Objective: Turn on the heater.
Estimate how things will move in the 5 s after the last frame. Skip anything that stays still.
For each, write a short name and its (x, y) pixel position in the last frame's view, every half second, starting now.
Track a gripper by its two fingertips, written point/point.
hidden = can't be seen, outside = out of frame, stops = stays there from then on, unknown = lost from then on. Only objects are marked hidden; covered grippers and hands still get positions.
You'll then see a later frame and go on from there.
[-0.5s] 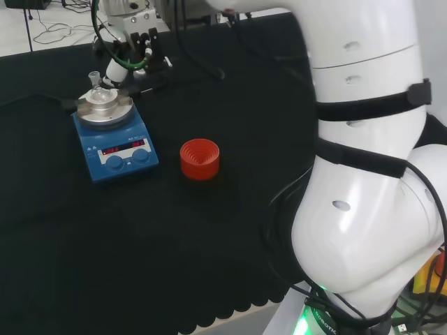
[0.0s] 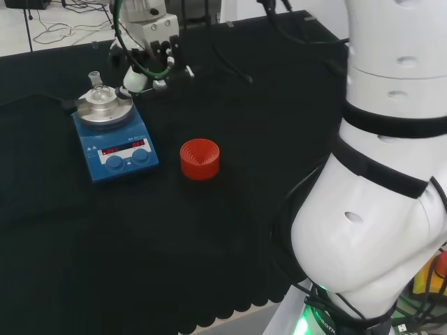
robot gripper: (127, 93)/(159, 86) (144, 117)/(174, 111) (160, 142)/(188, 135) (147, 158)/(169, 149) (134, 164)/(154, 153) (136, 166)/(153, 154) (137, 168)/(152, 155) (140, 169)/(154, 155) (142, 170)/(155, 156) stops

